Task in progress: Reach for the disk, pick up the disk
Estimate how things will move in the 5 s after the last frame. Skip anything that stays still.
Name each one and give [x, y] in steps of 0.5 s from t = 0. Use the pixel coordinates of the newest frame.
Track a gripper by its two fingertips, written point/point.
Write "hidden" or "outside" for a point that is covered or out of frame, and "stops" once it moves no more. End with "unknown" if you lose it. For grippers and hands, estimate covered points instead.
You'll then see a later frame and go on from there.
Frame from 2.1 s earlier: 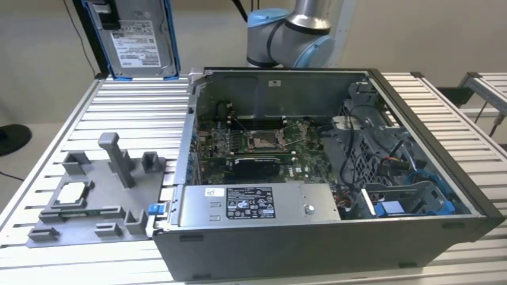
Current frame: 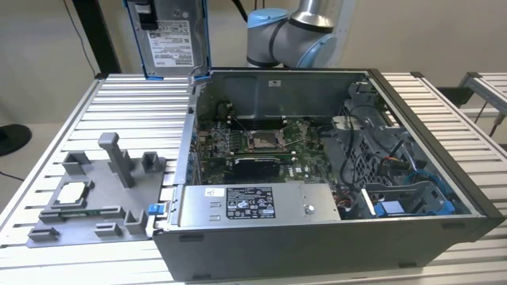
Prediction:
hard disk in blue caddy: [168, 29] [176, 29] [185, 29] [192, 29] [201, 29] [211, 29] [216, 29] [229, 29] [239, 29] [248, 29] [257, 29]
black robot gripper: [150, 28]/[153, 23] [158, 28]/[161, 23] [167, 28]/[170, 23] [175, 28]/[177, 23] [184, 28]/[186, 23] [194, 28]/[196, 23] [200, 28]/[201, 23] [212, 28]/[213, 23] [223, 28]/[224, 23] [231, 28]/[232, 23] [241, 28]/[241, 23]

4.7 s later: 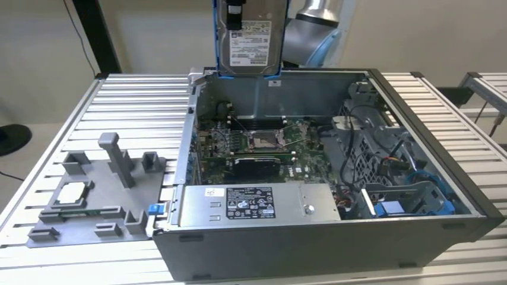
hard disk in blue caddy: [251, 29] [261, 29] [269, 29] [277, 29] [285, 29] [293, 29] [302, 29] [310, 29] [318, 29] [326, 28] [333, 28]
black robot gripper: [234, 28]/[235, 23] [245, 28]/[245, 23] [253, 28]/[253, 23] [261, 28]/[261, 23] [270, 29]/[270, 23] [278, 29]/[278, 23] [287, 29]/[286, 23] [295, 29]/[294, 24] [303, 29]/[301, 24] [311, 29]/[309, 24] [319, 29]/[317, 24]

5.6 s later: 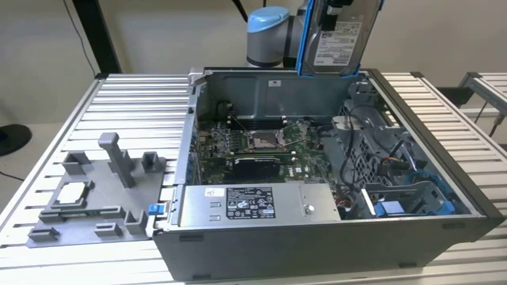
hard disk in blue caddy: [341, 28] [349, 28] [356, 28] [360, 28] [363, 28] [367, 28] [372, 29] [376, 29] [379, 31] [382, 33] [385, 35]
black robot gripper: [327, 29]/[325, 24] [336, 29]/[334, 24] [342, 29]/[339, 24] [347, 30]/[344, 24] [350, 30]/[347, 25] [355, 30]/[351, 25] [359, 30]/[356, 25] [364, 30]/[360, 25] [366, 32]/[363, 26] [369, 34]/[365, 28] [372, 36]/[368, 31]

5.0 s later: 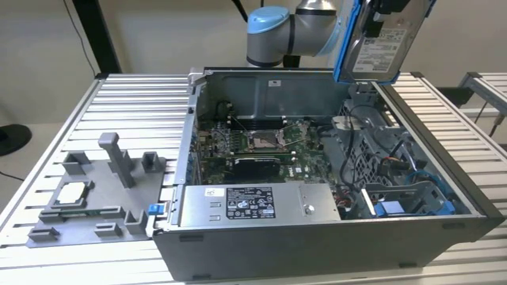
hard disk in blue caddy: [385, 35] [388, 36] [391, 38] [394, 39] [397, 41] [400, 43] [404, 45] [408, 48] [411, 50] [414, 53] [418, 56]
black robot gripper: [372, 36]/[368, 31] [374, 38]/[370, 32] [376, 39]/[372, 34] [378, 41]/[374, 35] [380, 43]/[376, 37] [383, 44]/[379, 38] [386, 47]/[382, 41] [389, 49]/[384, 43] [392, 51]/[387, 45] [395, 54]/[390, 48] [398, 57]/[393, 51]

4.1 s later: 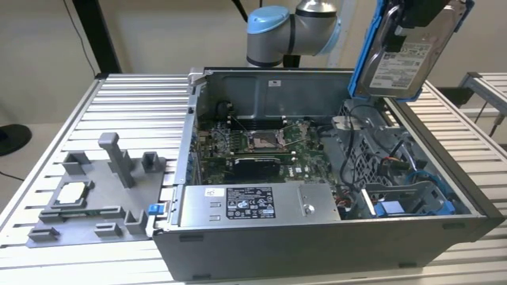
hard disk in blue caddy: [411, 51] [415, 53] [419, 56] [423, 59] [428, 63] [431, 66] [435, 69] [439, 73] [443, 77] [447, 81] [452, 86]
black robot gripper: [392, 51]/[387, 45] [395, 55]/[391, 48] [399, 58]/[394, 51] [402, 61]/[398, 55] [406, 64]/[401, 57] [409, 67]/[403, 60] [412, 70]/[406, 63] [416, 74]/[410, 67] [419, 78]/[413, 71] [423, 82]/[417, 75] [429, 88]/[422, 81]

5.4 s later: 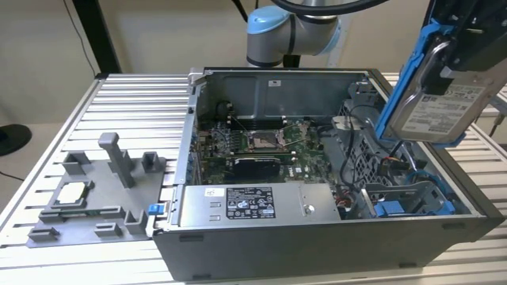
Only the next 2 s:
hard disk in blue caddy: [456, 90] [457, 92] [460, 94] [464, 97] [469, 102]
black robot gripper: [433, 93]/[427, 86] [435, 95]/[429, 88] [438, 98]/[431, 91] [442, 102]/[435, 95] [447, 108]/[440, 100]

